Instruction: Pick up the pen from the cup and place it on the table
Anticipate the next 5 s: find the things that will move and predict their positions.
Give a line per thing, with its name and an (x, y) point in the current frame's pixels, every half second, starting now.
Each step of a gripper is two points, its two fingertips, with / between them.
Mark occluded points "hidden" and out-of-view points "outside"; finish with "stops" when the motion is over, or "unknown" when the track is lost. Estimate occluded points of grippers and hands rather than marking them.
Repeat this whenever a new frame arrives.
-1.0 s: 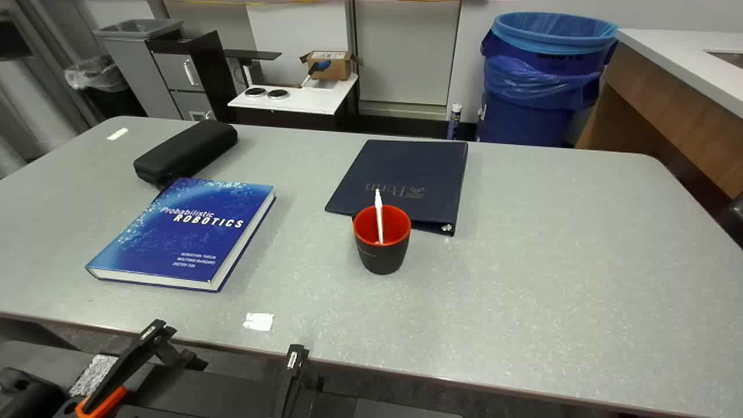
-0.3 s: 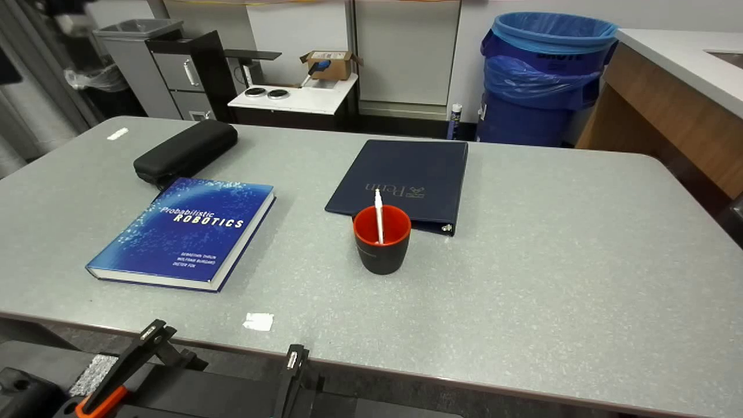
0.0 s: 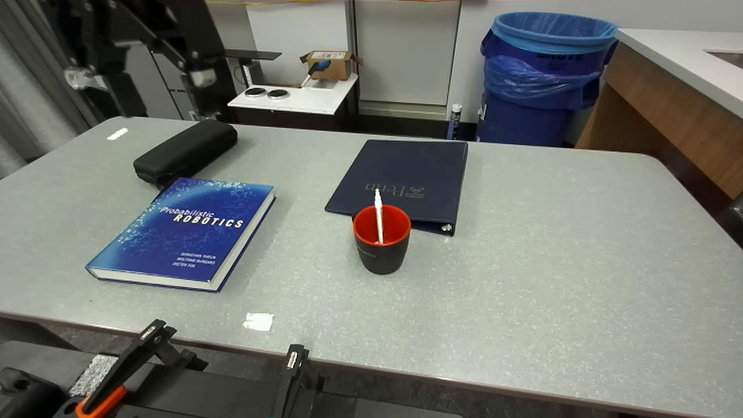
white pen: (380, 224) (380, 224) (380, 224) (380, 224) (380, 224) (380, 224) (380, 224) (380, 224) (381, 223) (375, 217) (341, 190)
gripper: (208, 112)/(139, 113) (247, 140)/(180, 132) (305, 150)/(240, 149) (370, 187)/(317, 179) (372, 192)/(320, 183) (378, 187)/(328, 179) (393, 194)/(343, 188) (400, 202)/(364, 198) (387, 202)/(379, 201) (392, 186)/(385, 185) (360, 153)/(352, 152)

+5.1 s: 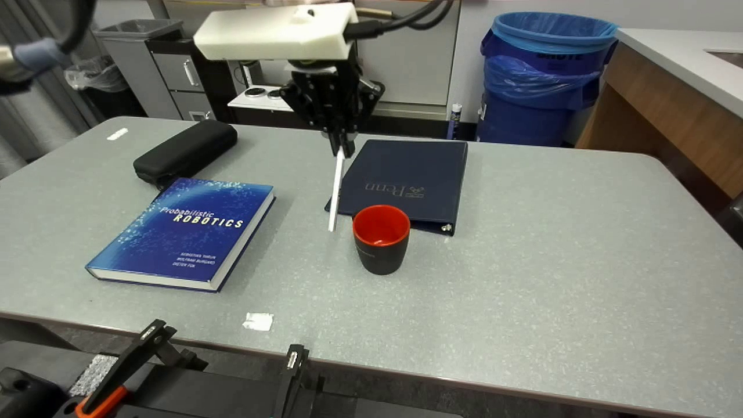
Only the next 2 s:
white pen: (337, 187) (279, 225) (284, 244) (299, 247) (304, 246)
gripper: (351, 154)/(343, 153) (287, 195)/(280, 195) (294, 215)/(285, 215) (315, 202)/(282, 202) (322, 196)/(281, 196)

